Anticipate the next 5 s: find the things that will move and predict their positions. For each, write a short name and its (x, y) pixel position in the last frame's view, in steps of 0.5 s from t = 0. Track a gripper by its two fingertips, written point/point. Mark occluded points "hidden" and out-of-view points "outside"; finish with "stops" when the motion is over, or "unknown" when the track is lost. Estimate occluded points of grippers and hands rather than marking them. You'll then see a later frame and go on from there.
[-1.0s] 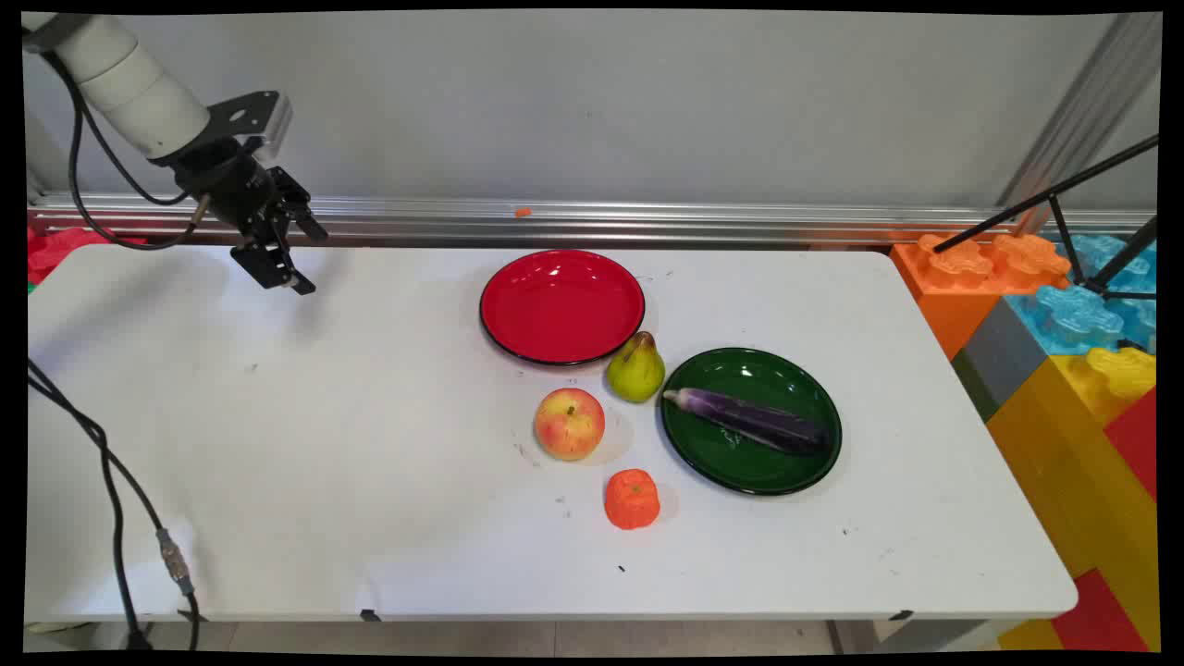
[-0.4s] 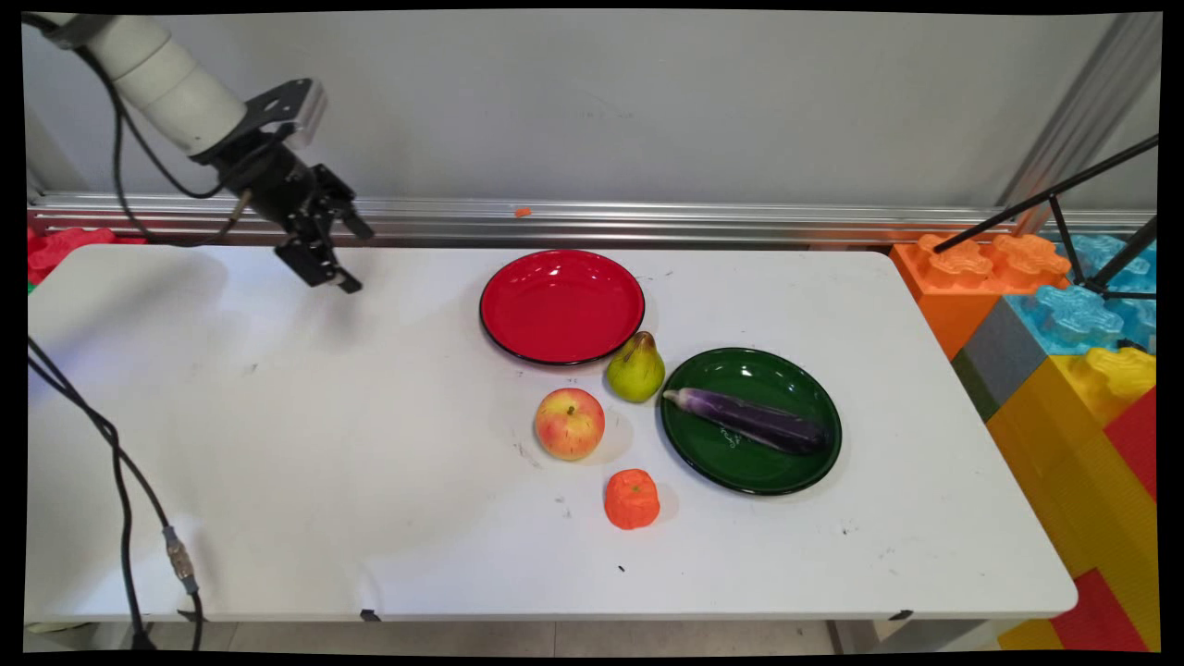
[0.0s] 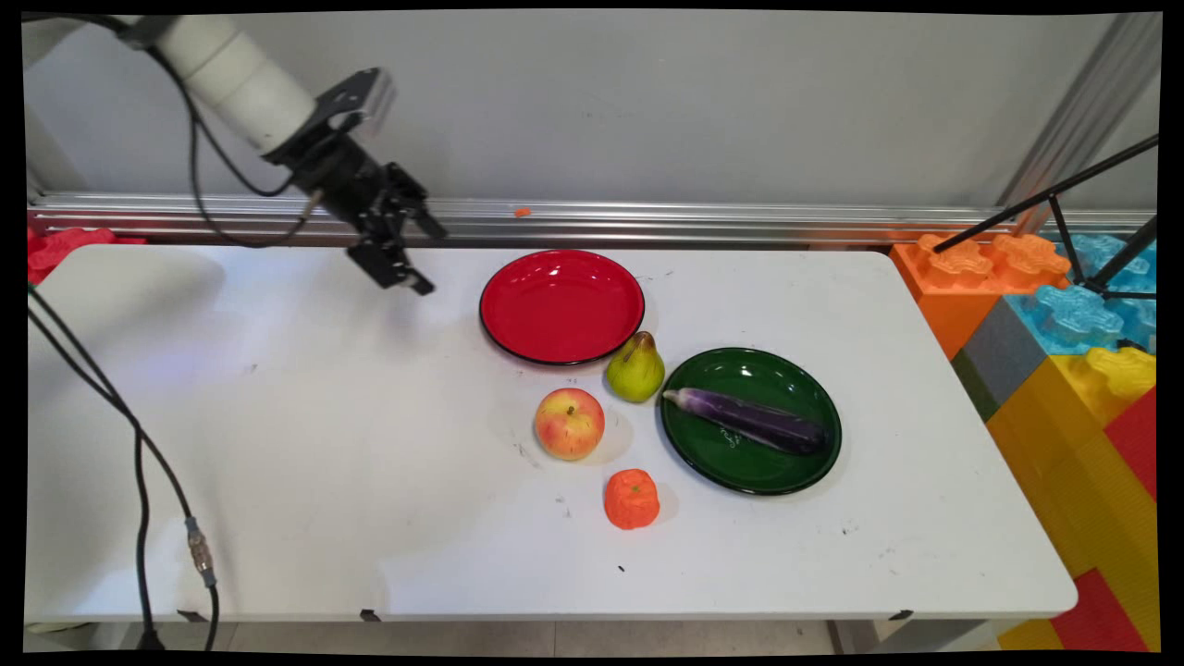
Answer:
purple eggplant: (751, 420) (751, 420) (751, 420) (751, 420) (751, 420) (751, 420) (751, 420) (753, 420) (750, 415) (744, 391) (719, 351)
black two-finger gripper: (427, 289)/(442, 235) (530, 297)/(546, 241) (620, 323)/(638, 264) (674, 376)/(694, 315) (701, 404)/(725, 346) (718, 425)/(741, 369) (726, 434)/(746, 381) (733, 431)/(747, 394) (734, 422)/(743, 397) (727, 399)/(736, 373) (703, 359)/(712, 333)

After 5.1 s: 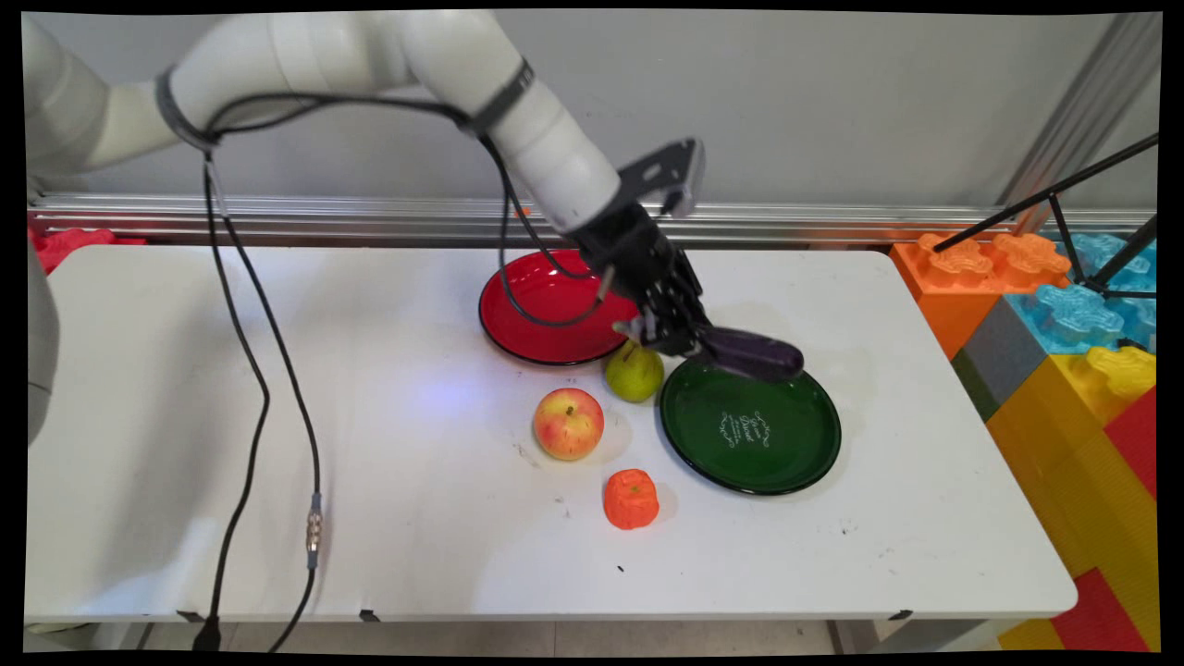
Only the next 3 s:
purple eggplant: (716, 346) (658, 327) (585, 341) (533, 386) (513, 434) (508, 475) (507, 499)
black two-finger gripper: (699, 353)/(709, 327) (638, 334)/(649, 305) (561, 347)/(576, 318) (507, 388)/(526, 361) (487, 434)/(507, 408) (483, 473)/(503, 449) (483, 498)/(503, 474)

